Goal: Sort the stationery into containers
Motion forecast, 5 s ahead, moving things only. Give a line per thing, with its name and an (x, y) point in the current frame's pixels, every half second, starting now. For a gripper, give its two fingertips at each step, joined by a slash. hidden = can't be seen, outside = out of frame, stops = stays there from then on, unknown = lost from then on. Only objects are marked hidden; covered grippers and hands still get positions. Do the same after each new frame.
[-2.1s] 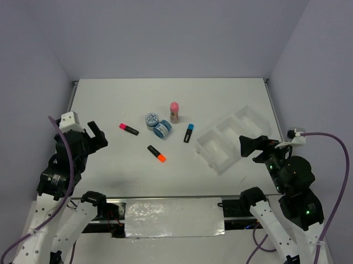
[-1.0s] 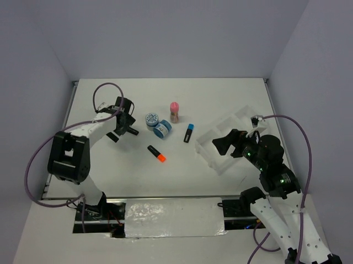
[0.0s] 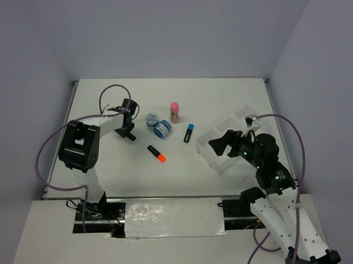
pink-capped highlighter: (127, 134) (160, 134) (199, 134) (217, 140) (213, 153) (213, 153) (213, 153) hidden hidden (213, 153) (213, 153)
orange-capped highlighter: (157, 154) (157, 154) (157, 154) hidden hidden (157, 154) (157, 154) (156, 154) (167, 148) (194, 132) (217, 137)
robot's left gripper: (123, 136)/(127, 131) (150, 130)/(156, 126) (204, 130)/(209, 127) (214, 138)/(219, 135) (206, 144)/(221, 136) (144, 114)/(160, 102) (85, 135)/(106, 125) (83, 141)/(104, 133) (82, 141)/(103, 133) (86, 140)/(107, 133) (90, 140)/(111, 134)
robot's right gripper: (209, 140)/(224, 139) (218, 134)/(235, 134) (242, 129)/(261, 132) (240, 131)/(260, 134) (239, 131)/(258, 134) (206, 130)/(223, 128) (151, 150)/(165, 142) (152, 155)/(158, 150) (153, 159)/(157, 156) (192, 128)/(197, 125) (214, 135)/(219, 133)

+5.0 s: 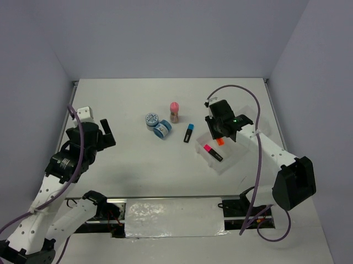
orange-capped highlighter: (217, 136) (218, 147) stops
blue-capped highlighter: (189, 133) (189, 133) (189, 133) (189, 133) (189, 133) (188, 133) (187, 130) (191, 125) (201, 128) (214, 135) (212, 147)
robot's left gripper: (89, 140)/(111, 134) (117, 137)/(137, 135) (163, 126)/(180, 128) (181, 124)/(195, 127) (180, 131)/(193, 134) (182, 132)/(190, 134) (183, 132)/(189, 133) (184, 119)/(191, 120) (197, 126)/(203, 125) (212, 136)/(217, 134) (209, 141)/(222, 136)
robot's right gripper: (214, 134)/(219, 132) (211, 140)/(224, 135) (218, 127)/(234, 125) (224, 129)/(241, 127) (223, 132)/(239, 129) (222, 133)/(237, 130) (222, 133)/(237, 129) (222, 133)/(238, 129) (228, 130)/(245, 128) stops

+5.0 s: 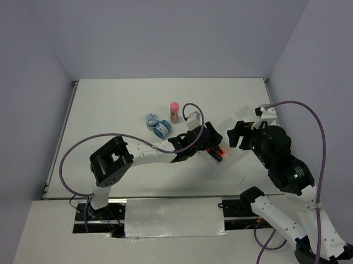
blue jar with patterned lid: (152, 122) (152, 122) (152, 122) (152, 122) (152, 122) (151, 122) (147, 125) (141, 121) (214, 116) (233, 120) (229, 125)
robot's left gripper: (209, 141)/(221, 136) (188, 130)/(205, 124) (91, 134)/(110, 122) (78, 145)/(100, 137) (79, 144)/(101, 136) (80, 143)/(102, 136) (79, 143)/(102, 136) (79, 143)/(102, 136) (78, 144)/(101, 136) (80, 144)/(102, 137) (81, 143)/(104, 137)
robot's right gripper: (227, 130)/(244, 128) (219, 127)/(238, 125) (159, 126)/(176, 118) (137, 119)/(153, 112) (143, 119)/(159, 112) (147, 120)/(158, 115) (142, 123)/(152, 117) (134, 121)/(144, 114) (217, 102)/(232, 103) (227, 115)/(241, 118) (225, 118)/(238, 121)

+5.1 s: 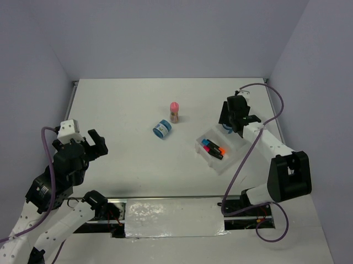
blue jar with patterned lid: (162, 129) (162, 129) (162, 129) (162, 129) (162, 129) (163, 130) (167, 137) (175, 145) stops
robot's left gripper: (81, 143)/(104, 137) (81, 143)/(104, 137) (86, 141)/(108, 136) (145, 129)/(163, 135) (152, 124)/(166, 133) (155, 128)/(165, 135) (156, 137)/(167, 145) (171, 142)/(179, 156) (171, 140)/(179, 154) stops
robot's right gripper: (224, 119)/(238, 122) (221, 118)/(239, 122) (181, 110)/(201, 111) (193, 116)/(213, 116) (193, 128)/(212, 125) (192, 129)/(211, 125) (194, 125)/(212, 124) (177, 127)/(191, 129) (169, 135)/(182, 136) (169, 137)/(180, 137) (168, 138)/(179, 137)

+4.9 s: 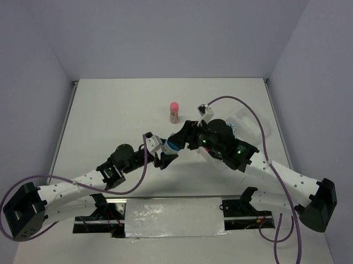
blue jar with patterned lid: (172, 145) (174, 141) hidden hidden hidden hidden hidden (238, 139) stops
robot's left gripper: (169, 141)/(178, 154) (168, 134)/(181, 149) (164, 133)/(179, 145) (157, 133)/(174, 142) (155, 133)/(172, 142) (155, 133)/(172, 141) (156, 133)/(174, 141) (158, 119)/(176, 123) (170, 106)/(187, 110) (170, 106)/(185, 108) (170, 105)/(180, 106)
robot's right gripper: (169, 138)/(179, 137) (173, 136)/(184, 134) (227, 121)/(240, 128) (242, 125)/(255, 134) (241, 124)/(253, 132) (239, 126)/(251, 134) (237, 125)/(253, 135) (230, 110)/(248, 117) (216, 120)/(234, 121) (215, 123)/(233, 122) (214, 124)/(231, 122)

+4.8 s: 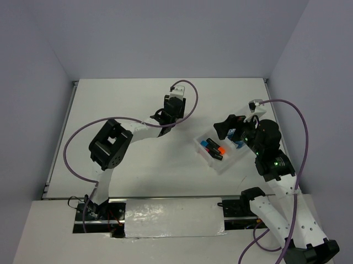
clear tube with pink cap: hidden (184, 111) (183, 134) (182, 145) (181, 145) (205, 123) (236, 101) (249, 115) (251, 119) (252, 121) (252, 122)
robot's left gripper: (171, 105)/(180, 107) (172, 109)/(181, 111) (180, 122)/(183, 130) (182, 136)/(181, 147) (182, 136)/(179, 147) (155, 96)/(171, 101) (122, 134)/(140, 134) (105, 140)/(126, 141) (104, 141)/(125, 142) (105, 141)/(125, 142) (101, 133)/(123, 131)
robot's right gripper: (215, 123)/(232, 122) (210, 126)/(226, 122) (199, 140)/(209, 125) (185, 160)/(186, 140) (179, 155)/(179, 145) (190, 133)/(198, 126) (236, 105)/(246, 101) (247, 120)/(257, 117) (248, 120)/(259, 118) (246, 119)/(260, 117) (248, 93)/(271, 95)

